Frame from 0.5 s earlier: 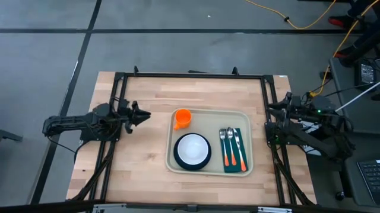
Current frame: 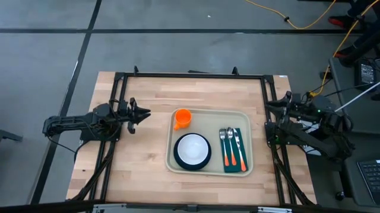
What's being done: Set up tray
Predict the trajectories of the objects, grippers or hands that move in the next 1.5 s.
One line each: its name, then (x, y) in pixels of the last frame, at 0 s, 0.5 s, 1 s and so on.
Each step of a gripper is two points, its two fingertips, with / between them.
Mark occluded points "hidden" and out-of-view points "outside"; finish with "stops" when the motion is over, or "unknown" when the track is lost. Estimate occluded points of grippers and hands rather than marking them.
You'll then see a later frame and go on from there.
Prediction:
robot's right gripper: (264, 106)/(265, 103) (264, 108)/(264, 104) (239, 124)/(238, 120) (240, 131)/(239, 127)

